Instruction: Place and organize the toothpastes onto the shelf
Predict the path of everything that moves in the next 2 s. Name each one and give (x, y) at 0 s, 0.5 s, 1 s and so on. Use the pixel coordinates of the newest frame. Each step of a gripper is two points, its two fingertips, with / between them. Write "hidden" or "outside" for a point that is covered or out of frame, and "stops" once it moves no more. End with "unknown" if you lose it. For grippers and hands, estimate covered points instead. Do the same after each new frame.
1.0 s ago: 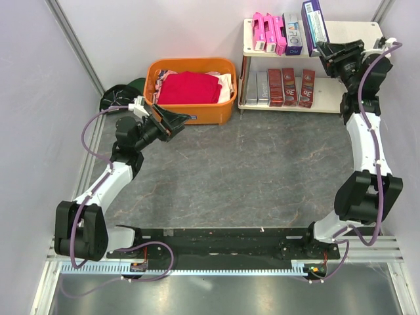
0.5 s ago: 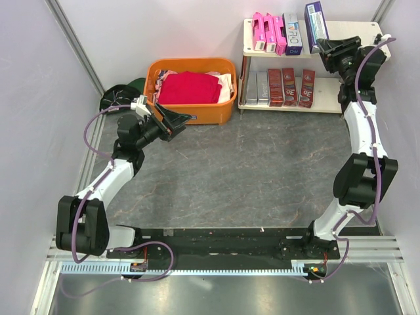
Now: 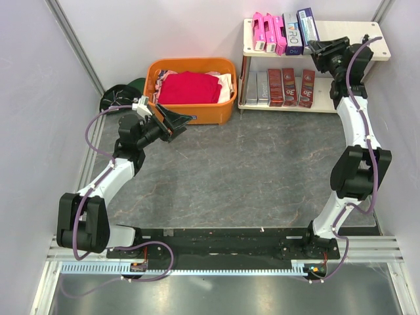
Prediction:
robot's right gripper: (311, 43)/(312, 50) (314, 32)/(322, 50) (307, 37)/(321, 52) (317, 32)/(332, 49) (321, 56)/(338, 71)

